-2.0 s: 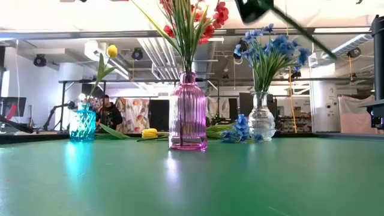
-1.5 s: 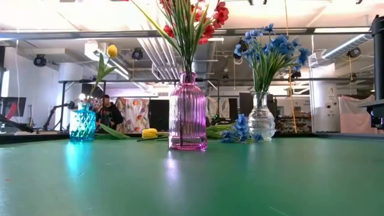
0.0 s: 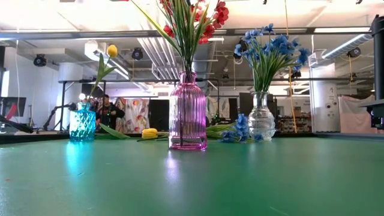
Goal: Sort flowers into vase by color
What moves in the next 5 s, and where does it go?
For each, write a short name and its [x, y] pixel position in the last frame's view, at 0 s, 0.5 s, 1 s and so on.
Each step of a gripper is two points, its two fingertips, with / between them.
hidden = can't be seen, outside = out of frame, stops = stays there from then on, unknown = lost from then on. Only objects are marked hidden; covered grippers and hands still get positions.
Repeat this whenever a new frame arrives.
pink ribbed glass vase: [188, 115] [188, 115] [188, 115] [188, 115] [188, 115] [188, 115] [190, 115] [195, 115] stops
red flower bunch: hidden hidden [122, 6] [137, 5] [150, 7] [157, 11] [164, 16] [166, 18] [167, 18] stops
robot's right gripper: outside outside outside outside outside outside outside outside outside/[233, 2] [235, 51]/[241, 65] [212, 85]/[220, 93]

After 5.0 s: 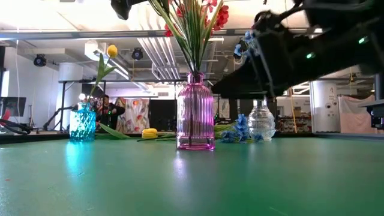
red flower bunch: [169, 20] [169, 21] [169, 22] [169, 22] [166, 21] [163, 21] [165, 21] [170, 22] [176, 25] [180, 28] [182, 32]
robot's left gripper: outside outside outside outside outside outside outside outside outside [182, 15]/[182, 15] [188, 28]/[188, 28]
robot's right gripper: [212, 85]/[220, 93] [190, 105]/[201, 111] [182, 103]/[193, 109] [182, 104]/[191, 109] stops

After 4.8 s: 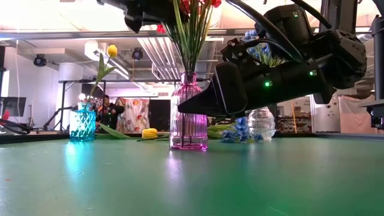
robot's left gripper: [186, 21]/[186, 21] [190, 30]/[190, 29] [183, 24]/[188, 17] [169, 20]/[174, 7] [157, 18]/[159, 3] [121, 18]/[115, 7] [136, 27]/[140, 14] [158, 23]/[165, 10] [169, 20]/[171, 17] [174, 29]/[174, 29] [172, 22]/[174, 20]

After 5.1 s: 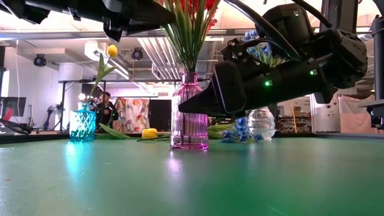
robot's left gripper: [171, 22]/[174, 18] [155, 26]/[166, 18] [145, 23]/[153, 14] [139, 24]/[146, 15] [139, 25]/[145, 17] [127, 9]/outside outside outside outside stops
robot's right gripper: [182, 106]/[192, 111] [181, 105]/[194, 112] [181, 103]/[194, 111] [182, 105]/[194, 112] [185, 100]/[197, 107] [216, 84]/[222, 91] [244, 101]/[249, 96] [239, 118]/[245, 110] [235, 129]/[241, 120] stops

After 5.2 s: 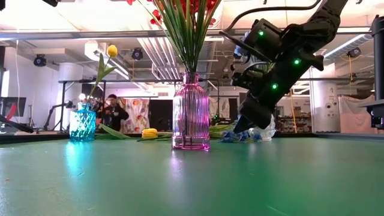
blue flower bunch: [221, 133] [221, 133] [221, 132] [229, 131] [247, 130] [290, 131] [328, 131] [329, 131] [329, 131] [330, 131] [342, 116]
robot's right gripper: [235, 130]/[240, 124] [237, 128]/[238, 127] [236, 125]/[236, 125] [249, 114]/[249, 114] [276, 108]/[276, 107] [339, 111]/[339, 111] [377, 110]/[373, 111] [324, 92]/[321, 90] [288, 132]/[282, 124] [290, 143]/[285, 138] [310, 118]/[309, 118]

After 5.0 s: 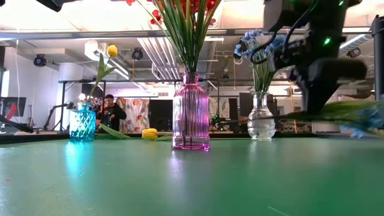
blue flower bunch: [342, 116] [350, 88] [339, 78] [322, 74] [313, 71] [317, 82] [314, 81] [313, 81] [294, 59] [264, 22] hidden
robot's left gripper: outside outside outside [157, 30]/[149, 9] [161, 73]/[157, 63] [162, 70]/[158, 61] [169, 65]/[169, 59] [214, 80]/[222, 79] [214, 94]/[214, 94] [195, 81]/[195, 81] outside
robot's right gripper: [310, 118]/[309, 118] [350, 87]/[348, 87] [333, 75]/[331, 75] [290, 64]/[288, 64] [250, 47]/[250, 48] [266, 73]/[265, 73] [271, 74]/[269, 74] [268, 74]/[266, 74] [268, 68]/[260, 68] outside outside

